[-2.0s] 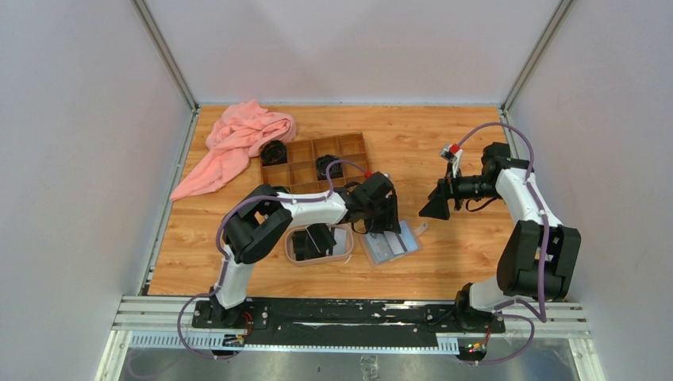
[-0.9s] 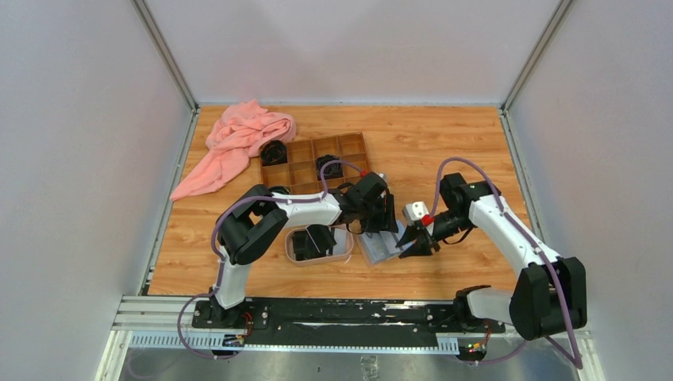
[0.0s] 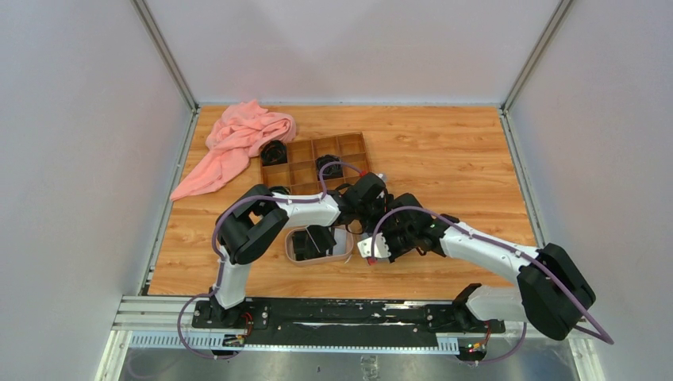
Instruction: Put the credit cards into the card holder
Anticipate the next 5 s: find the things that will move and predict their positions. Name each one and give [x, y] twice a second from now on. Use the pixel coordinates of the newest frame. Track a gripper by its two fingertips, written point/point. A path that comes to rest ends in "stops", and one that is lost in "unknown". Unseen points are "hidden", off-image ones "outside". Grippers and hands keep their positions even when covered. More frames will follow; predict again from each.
robot's left gripper: [385, 232]/[399, 231] [385, 231]/[400, 230] [386, 232]/[400, 231] [386, 232]/[400, 231] [387, 232]/[400, 231] [387, 232]/[400, 231] [378, 230]/[392, 230] [361, 226]/[374, 232] [320, 220]/[334, 228] [297, 222]/[316, 228] [315, 231]/[334, 233]
robot's right gripper: [381, 244]/[381, 244] [388, 239]/[388, 239] [388, 240]/[388, 240] [384, 245]/[384, 245] [390, 244]/[390, 244] [395, 247]/[394, 244] [397, 259]/[394, 249] [410, 243]/[409, 225] [407, 230]/[409, 213] [409, 229]/[413, 214] [413, 231]/[419, 219]

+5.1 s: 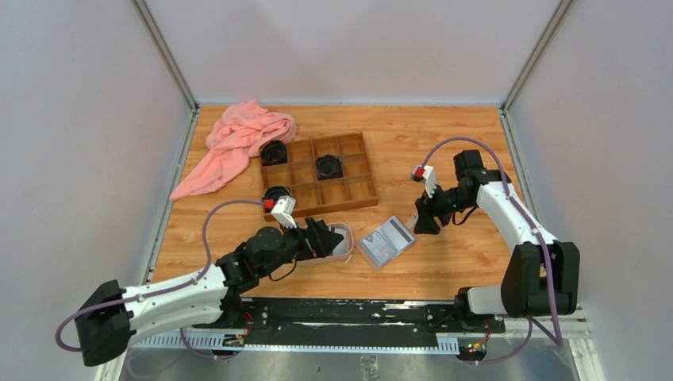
pink card holder with clear sleeves: [386, 242] [386, 242] [386, 242] [386, 242] [386, 241] [386, 240] [386, 239] [389, 237] [394, 234] [399, 226] [398, 225]
robot's left gripper: [322, 234]/[341, 234] [344, 241]/[364, 245] [362, 253]/[385, 260] [369, 260]/[389, 264] [369, 261]/[387, 264] [371, 263]/[387, 266] [374, 263]/[389, 266] [375, 263]/[391, 266] [367, 253]/[385, 258] [357, 226]/[377, 241] [356, 221]/[374, 241]
robot's right gripper: [414, 231]/[420, 219] [418, 229]/[425, 217] [423, 226]/[430, 218] [418, 226]/[424, 221] [413, 234]/[419, 231] [407, 238]/[412, 236] [406, 235]/[410, 234] [406, 234]/[407, 234] [416, 227]/[416, 227] [420, 222]/[420, 222] [420, 222]/[420, 222]

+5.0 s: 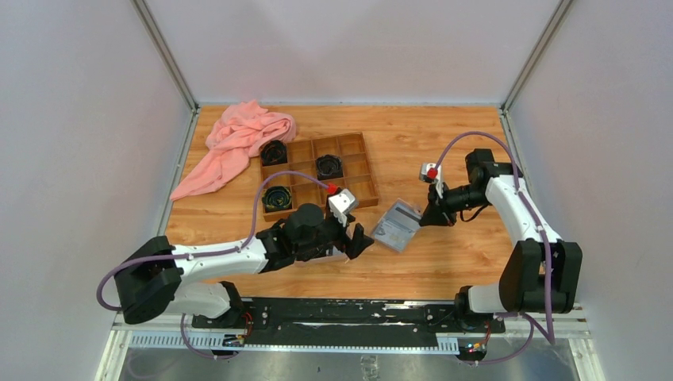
pink card holder with clear sleeves: [397, 225] [396, 231] [396, 233] [396, 234] [396, 242] [396, 250] [398, 248] [391, 253] [386, 258] stops
robot's left gripper: [356, 219]/[373, 239] [360, 224]/[375, 241] [373, 237]/[380, 245] [381, 241]/[385, 246] [380, 245]/[384, 246] [382, 250]/[386, 248] [382, 242]/[387, 239] [382, 234]/[387, 230] [387, 233]/[393, 229] [375, 215]/[384, 219] [359, 277]/[364, 281]
robot's right gripper: [420, 222]/[420, 222] [418, 228]/[418, 227] [417, 229]/[417, 229] [417, 229]/[417, 228] [414, 234]/[414, 234] [410, 243]/[410, 243] [408, 247]/[408, 246] stops

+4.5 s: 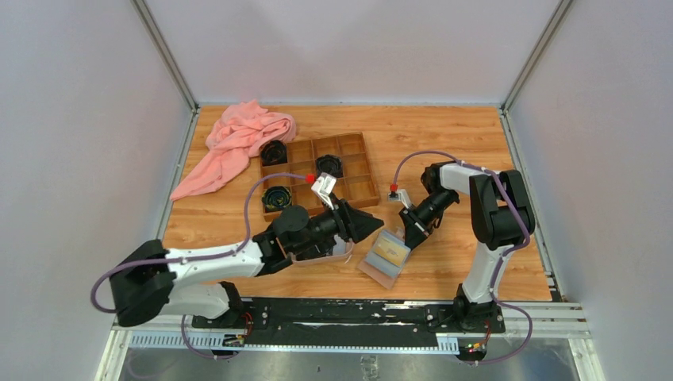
pink card holder with clear sleeves: [385, 259] [385, 259] [385, 259] [390, 254] [394, 249] [397, 243] [400, 242] [404, 239] stops
robot's left gripper: [374, 216]/[383, 221] [357, 280]/[361, 283] [360, 281]/[367, 285] [374, 260]/[382, 264] [380, 244]/[389, 249] [379, 243]/[388, 248] [380, 242]/[389, 247] [386, 236]/[395, 241] [391, 232]/[399, 236] [383, 233]/[391, 239] [358, 212]/[380, 230]
robot's right gripper: [406, 251]/[406, 251] [406, 251]/[406, 251] [406, 251]/[406, 251] [406, 250]/[406, 250] [406, 250]/[406, 250] [407, 245]/[409, 240] [413, 230]/[418, 222] [405, 220]/[412, 199] [406, 230]/[406, 230] [413, 234]/[413, 234] [413, 237]/[413, 237]

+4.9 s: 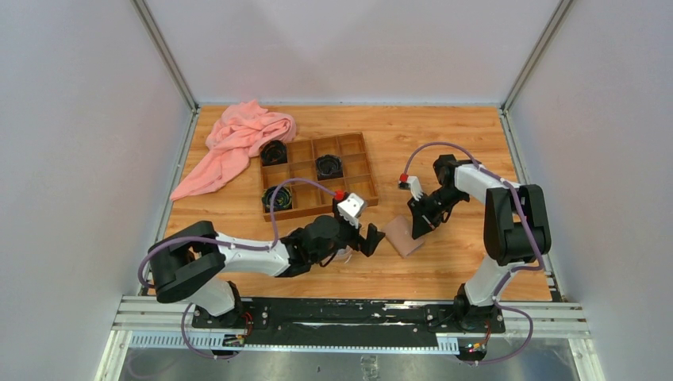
pink card holder with clear sleeves: [404, 236] [404, 236] [404, 236] [404, 236] [401, 250] stops
robot's left gripper: [361, 214]/[384, 232] [367, 207]/[382, 219] [382, 214]/[393, 222] [394, 222]/[396, 223] [390, 236]/[390, 236] [385, 243]/[385, 243] [386, 242]/[386, 242] [373, 236]/[389, 241] [387, 229]/[396, 241] [406, 224]/[412, 238] [410, 223]/[414, 229]
robot's right gripper: [413, 237]/[413, 237] [413, 237]/[413, 237] [412, 237]/[412, 237] [412, 236]/[412, 236] [409, 232]/[410, 231] [412, 246]/[412, 241] [418, 255]/[418, 244] stops

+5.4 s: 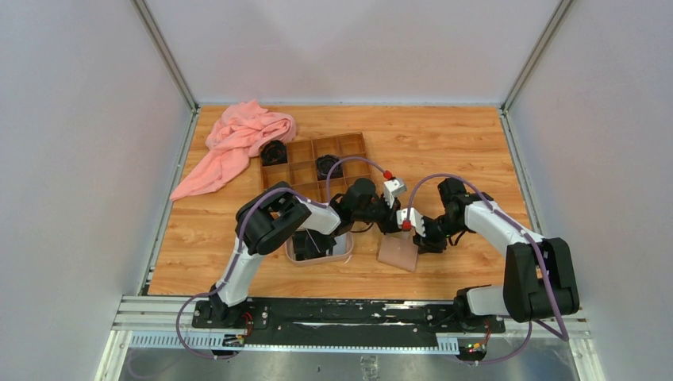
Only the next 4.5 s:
robot's left gripper: [410, 228]/[410, 228] [393, 223]/[393, 223] [392, 221]/[392, 221] [393, 227]/[393, 227] [392, 236]/[392, 236] stops
robot's right gripper: [418, 252]/[417, 245] [410, 239]/[410, 230] [400, 249]/[399, 247] stops

